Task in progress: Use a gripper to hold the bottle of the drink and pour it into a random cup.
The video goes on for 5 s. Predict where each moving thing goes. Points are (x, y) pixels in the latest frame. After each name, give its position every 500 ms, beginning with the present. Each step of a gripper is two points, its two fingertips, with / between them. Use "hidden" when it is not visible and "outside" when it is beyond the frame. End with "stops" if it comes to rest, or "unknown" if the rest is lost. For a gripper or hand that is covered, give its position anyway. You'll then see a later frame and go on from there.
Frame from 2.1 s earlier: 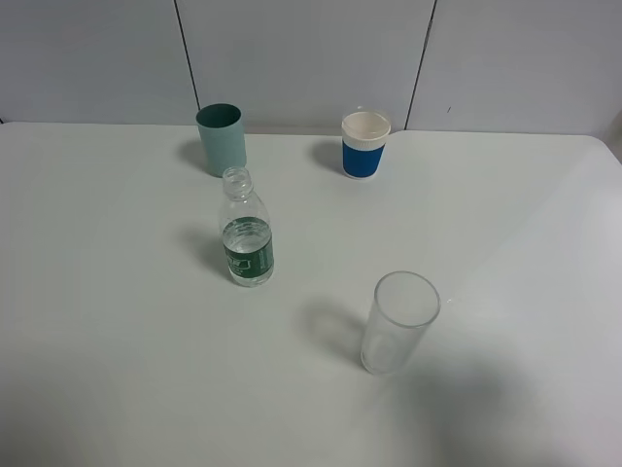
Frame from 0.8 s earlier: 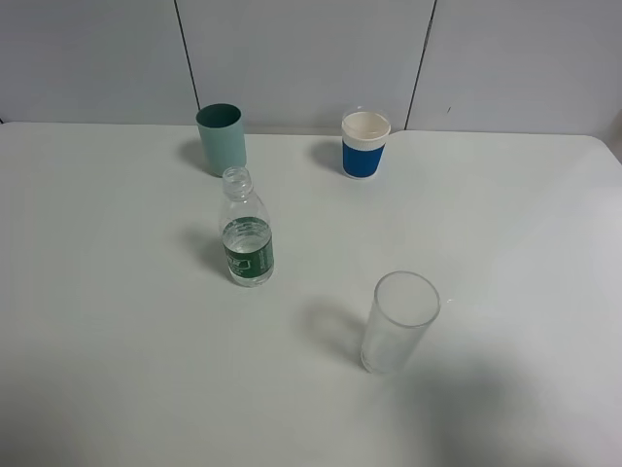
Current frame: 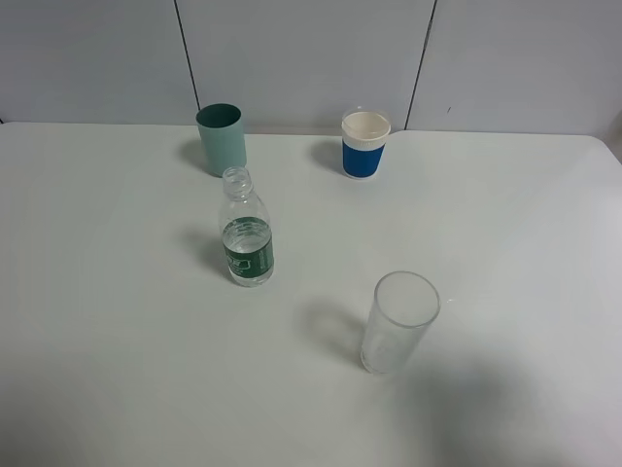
black robot gripper: outside outside outside outside outside (129, 268)/(83, 204) (152, 268)/(107, 207) (194, 269)/(152, 211) (235, 270)/(196, 216) (259, 260)/(219, 214) (278, 258)/(235, 215)

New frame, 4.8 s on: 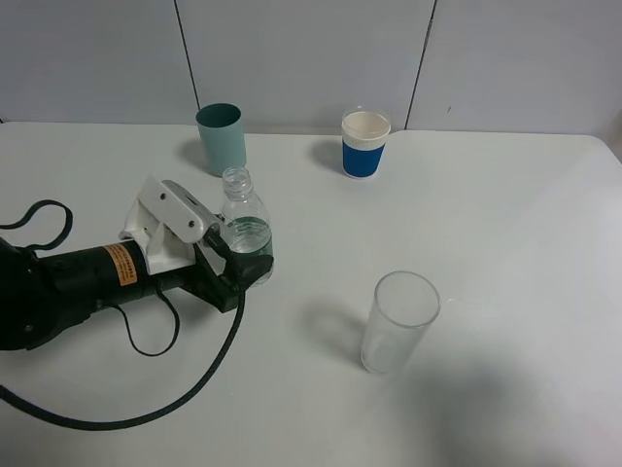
clear plastic bottle with green label: (247, 232) (247, 232) (247, 232) (253, 233) (247, 222) (223, 191) (177, 140) (135, 98) (116, 91) (125, 86) (132, 85)
black robot gripper: (273, 259)/(231, 216) (288, 255)/(243, 212) (296, 244)/(250, 203) (289, 248)/(258, 219) (282, 237)/(253, 211) (259, 207)/(231, 182) (216, 152)/(191, 130) (177, 107)/(154, 87) (161, 101)/(138, 79) (168, 101)/(148, 79) (165, 103)/(153, 85)

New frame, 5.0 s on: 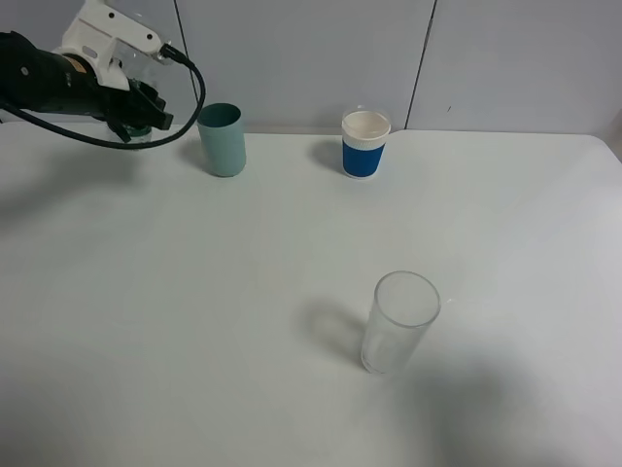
clear plastic bottle with green label: (132, 85) (127, 82) (113, 83) (116, 89) (129, 95) (136, 99) (141, 99) (137, 96) (134, 94) (139, 95) (140, 95)
black robot gripper: (165, 103)/(154, 86) (157, 93)/(142, 79) (143, 93)/(129, 79) (147, 98)/(132, 81) (161, 105)/(144, 84) (167, 109)/(149, 86) (169, 108)/(152, 85) (165, 105)/(149, 82) stops

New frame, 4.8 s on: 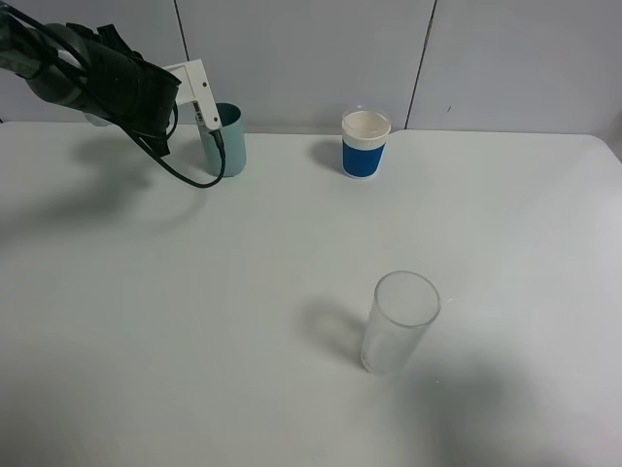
clear plastic bottle with green label: (140, 97) (139, 92) (141, 86) (143, 82) (140, 79) (137, 76) (134, 73) (132, 70) (129, 68) (127, 65) (124, 62)
black robot gripper: (164, 104)/(150, 82) (162, 98)/(149, 77) (162, 93)/(150, 73) (164, 89)/(153, 69) (161, 86)/(150, 67) (157, 83)/(147, 64) (154, 80)/(145, 61) (151, 77)/(142, 59) (148, 75)/(140, 57) (146, 72)/(138, 55) (143, 69)/(136, 52)

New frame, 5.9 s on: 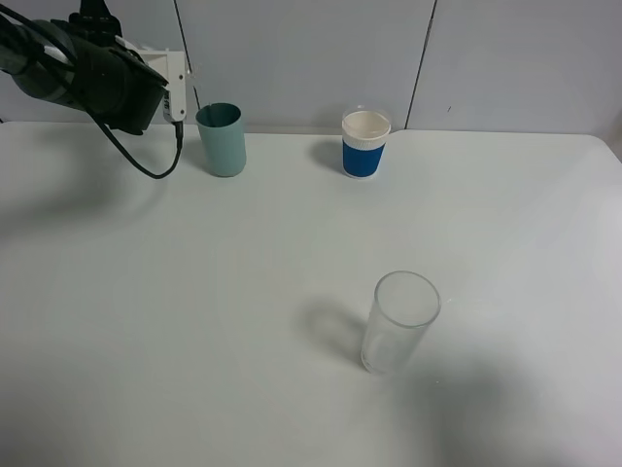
clear plastic bottle with green label: (119, 57) (119, 55) (119, 53) (119, 49) (119, 43) (120, 38) (123, 33) (127, 27) (131, 20) (134, 18) (137, 16)
black robot gripper: (137, 63)/(132, 48) (136, 61)/(133, 46) (135, 57)/(134, 44) (134, 53)/(134, 42) (133, 45)/(136, 39) (133, 37)/(138, 36) (134, 30)/(141, 32) (136, 21)/(145, 28) (138, 13)/(148, 23) (149, 22)/(148, 20) (161, 35)/(148, 16)

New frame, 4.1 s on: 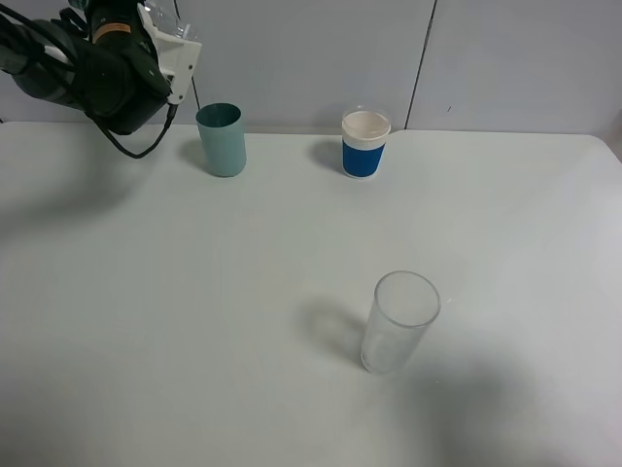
clear plastic bottle with green label: (131, 19) (134, 17) (138, 15) (177, 21) (241, 32) (289, 48) (274, 85) (258, 121) (237, 155) (244, 186) (250, 199)
black robot gripper: (138, 12)/(149, 22) (151, 24)/(148, 19) (163, 37)/(148, 16) (209, 42)/(188, 16) (278, 41)/(255, 19) (329, 50)/(305, 31) (310, 97)/(286, 77) (291, 144)/(266, 123) (272, 172)/(244, 151) (278, 204)/(250, 180) (284, 217)/(257, 193)

